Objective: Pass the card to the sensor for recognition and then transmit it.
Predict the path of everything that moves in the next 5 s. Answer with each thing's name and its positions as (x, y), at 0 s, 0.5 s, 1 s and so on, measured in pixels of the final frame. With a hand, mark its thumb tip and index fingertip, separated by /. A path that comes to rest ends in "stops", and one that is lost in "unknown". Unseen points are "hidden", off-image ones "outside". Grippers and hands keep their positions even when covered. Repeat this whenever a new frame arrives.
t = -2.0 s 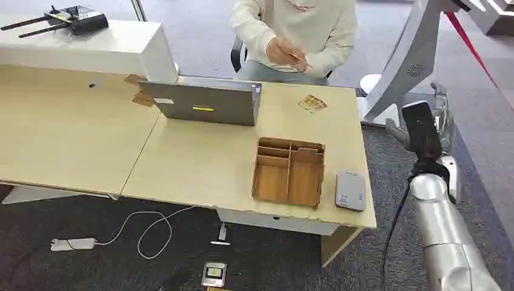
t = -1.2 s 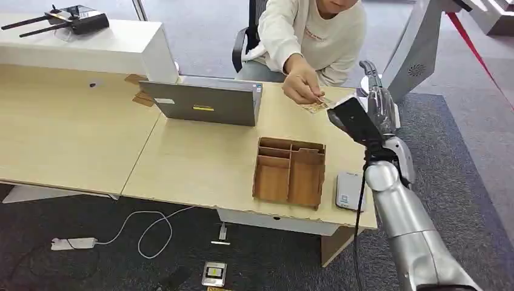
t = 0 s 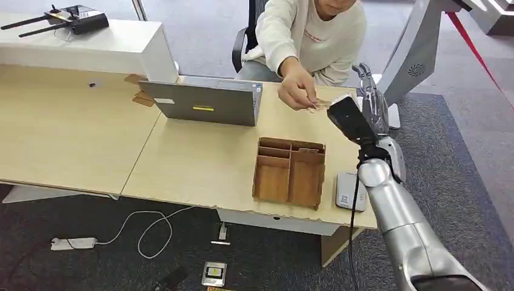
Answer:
yellow printed card: (323, 103) (332, 100) (357, 111) (383, 122) (408, 133) (402, 164) (389, 177) (376, 174) (364, 166) (359, 167) (360, 176)
right robot hand: (328, 112)/(353, 67) (340, 98)/(341, 90) (361, 111)/(364, 101) (383, 124)/(386, 112) (404, 137)/(408, 123) (399, 168)/(401, 155) (386, 181)/(389, 169) (374, 178)/(375, 168) (364, 172)/(361, 166) (360, 173)/(355, 168) (362, 181)/(357, 178)
human hand on the left: (315, 101)/(312, 107) (324, 104)/(324, 110) (311, 83)/(309, 89) (297, 63)/(295, 68) (284, 43)/(281, 47) (286, 47)/(284, 53) (285, 51)/(283, 57) stops

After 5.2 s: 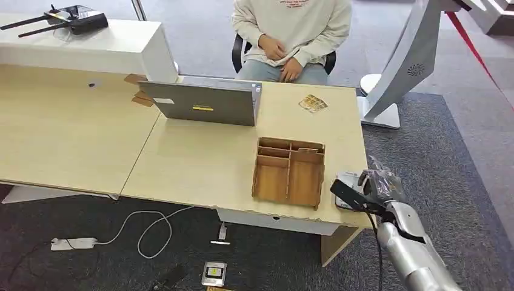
yellow printed card: (361, 181) (365, 181) (369, 182) (367, 150) (364, 110) (358, 81) (342, 89) (328, 97) (313, 105) (312, 117) (312, 117)
right robot hand: (364, 185)/(359, 182) (367, 185)/(362, 181) (370, 185)/(366, 180) (368, 153)/(362, 148) (364, 114)/(357, 107) (359, 84)/(351, 76) (345, 88)/(337, 84) (351, 90)/(346, 69) (357, 92)/(356, 54) (371, 88)/(372, 46) (371, 92)/(369, 53)
human hand on the left: (285, 51)/(283, 57) (285, 51)/(282, 57) (284, 51)/(282, 58) (283, 56)/(281, 63) (282, 63)/(279, 69) (280, 68)/(278, 74) (280, 68)/(278, 75) (281, 69)/(278, 75) (282, 69)/(279, 75) (284, 71)/(280, 77) (285, 74)/(283, 79)
human hand on the right: (283, 70)/(281, 80) (282, 71)/(280, 81) (282, 71)/(280, 81) (302, 81)/(299, 93) (327, 93)/(324, 107) (345, 102)/(342, 118) (336, 100)/(333, 120) (328, 98)/(322, 109) (320, 96)/(312, 98) (329, 113)/(330, 122) (332, 136)/(346, 146)

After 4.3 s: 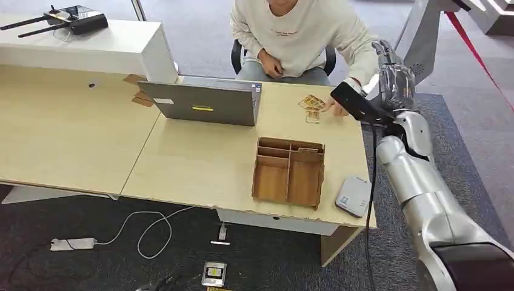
right robot hand: (371, 87)/(373, 43) (371, 90)/(371, 50) (371, 94)/(368, 56) (355, 114)/(349, 68) (336, 129)/(332, 83) (326, 147)/(325, 104) (327, 160)/(328, 121) (323, 165)/(325, 128) (315, 161)/(315, 126) (313, 161)/(313, 127) (310, 163)/(310, 130)
human hand on the left: (283, 70)/(279, 76) (284, 72)/(282, 78) (286, 75)/(284, 81) (288, 64)/(286, 70) (291, 56)/(288, 62) (291, 57)/(289, 64) stops
human hand on the right: (328, 103)/(322, 111) (331, 126)/(338, 135) (333, 148)/(355, 158) (326, 81)/(334, 91) (307, 59)/(307, 69) (300, 63)/(300, 73) (305, 71)/(307, 81) (308, 83)/(312, 88) stops

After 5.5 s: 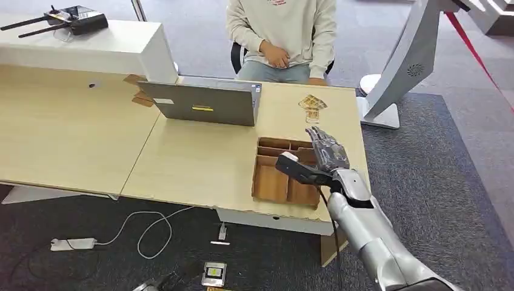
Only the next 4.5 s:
pale printed card: (308, 151) (308, 151) (306, 150) (306, 150) (316, 125) (319, 105) (316, 99) (307, 103) (302, 97) (306, 102)
right robot hand: (307, 162)/(306, 129) (306, 159)/(304, 133) (304, 155)/(305, 145) (304, 155)/(305, 146) (320, 127)/(315, 123) (328, 102)/(322, 101) (324, 96)/(318, 94) (311, 102)/(306, 98) (324, 106)/(329, 73) (417, 118)/(441, 74)
human hand on the right: (308, 83)/(312, 88) (308, 83)/(312, 88) (308, 83)/(312, 88) (308, 83)/(312, 88) (308, 82)/(312, 88) (297, 56)/(299, 64) (304, 87)/(310, 95) (300, 101)/(306, 108) (303, 91)/(307, 96) (303, 95)/(309, 101)

